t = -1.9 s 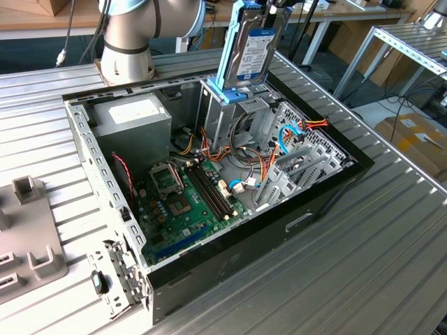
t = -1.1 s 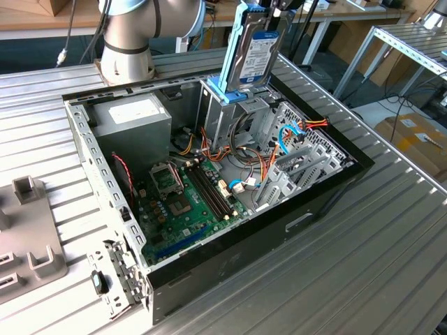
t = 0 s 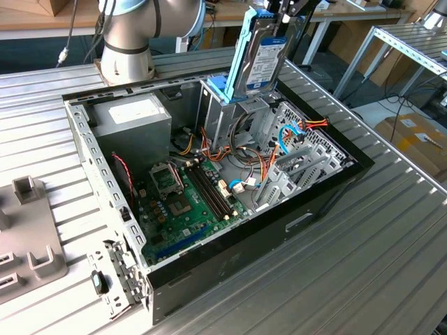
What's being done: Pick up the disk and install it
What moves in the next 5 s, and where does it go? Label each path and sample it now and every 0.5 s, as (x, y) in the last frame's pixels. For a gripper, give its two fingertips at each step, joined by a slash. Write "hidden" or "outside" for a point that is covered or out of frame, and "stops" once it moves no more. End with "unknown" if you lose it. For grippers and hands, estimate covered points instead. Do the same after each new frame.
hard disk in blue caddy: (261, 57) (268, 62) (275, 68) (283, 74) (290, 80) (298, 87) (302, 85) (306, 83) (312, 82) (319, 86) (329, 97)
gripper: (270, 28)/(280, 36) (277, 32)/(287, 40) (284, 37)/(294, 45) (292, 42)/(303, 51) (300, 48)/(311, 57) (310, 55)/(322, 65) (317, 59)/(328, 68) (321, 50)/(333, 60) (325, 45)/(337, 54) (336, 52)/(349, 63) (345, 63)/(359, 74)

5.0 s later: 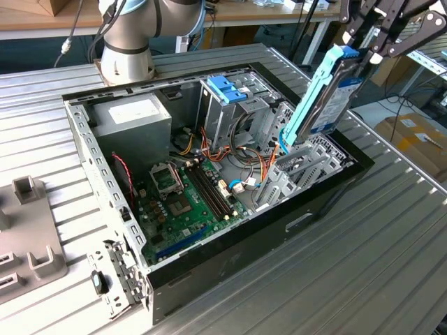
hard disk in blue caddy: (329, 97) (330, 105) (329, 107) (328, 110) (327, 112) (326, 114) (325, 115) (325, 116) (324, 117) stops
gripper: (345, 63)/(359, 74) (345, 74)/(359, 85) (345, 75)/(358, 86) (343, 77)/(356, 88) (343, 78)/(356, 89) (341, 82)/(354, 93) (340, 83)/(353, 94) (340, 84)/(353, 95) (340, 84)/(353, 95) (339, 86)/(352, 97) (339, 88)/(352, 99)

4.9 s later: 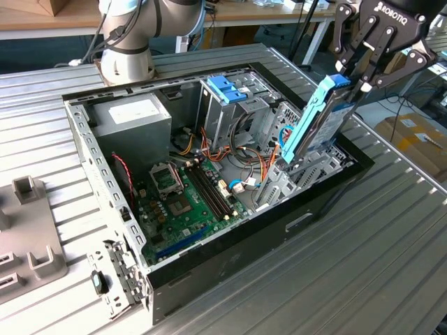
hard disk in blue caddy: (324, 119) (323, 122) (322, 124) (322, 124) stops
gripper: (339, 87)/(352, 98) (338, 92)/(351, 103) (338, 93)/(350, 104) stops

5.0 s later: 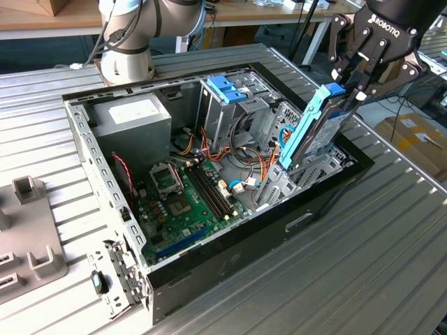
hard disk in blue caddy: (320, 126) (319, 127) (318, 127) (318, 127) (318, 127) (318, 127) (318, 128) (317, 128) (317, 129) (316, 131) (312, 136)
gripper: (336, 95)/(348, 106) (335, 95)/(348, 106) (335, 96)/(347, 107) (335, 96)/(347, 107) (335, 96)/(347, 107) (334, 96)/(347, 107) (334, 96)/(347, 107) (333, 99)/(345, 109) (333, 99)/(345, 110) (331, 101)/(343, 112) (328, 108)/(339, 118)

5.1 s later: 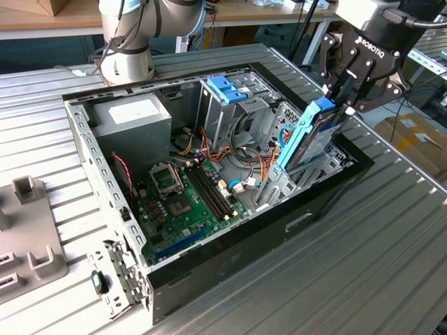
hard disk in blue caddy: (312, 137) (308, 143) (305, 149) (301, 154) (299, 156) (298, 158) (294, 166) (284, 181) stops
gripper: (327, 108)/(339, 119) (323, 115)/(335, 126) (319, 122)/(330, 132) (316, 128)/(326, 138) (315, 129)/(325, 139) (314, 130)/(324, 141) (312, 134)/(322, 145) (310, 133)/(323, 146) (309, 131)/(325, 147) (307, 134)/(323, 150) (303, 137)/(319, 152)

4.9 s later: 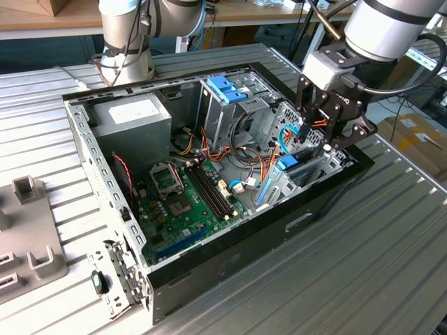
gripper: (304, 136)/(319, 152) (302, 137)/(318, 153) (302, 138)/(318, 153) (302, 138)/(318, 153) (303, 136)/(319, 152) (304, 135)/(320, 150) (305, 134)/(320, 150) (305, 134)/(320, 150) (305, 133)/(321, 149) (308, 130)/(324, 145) (306, 127)/(321, 142)

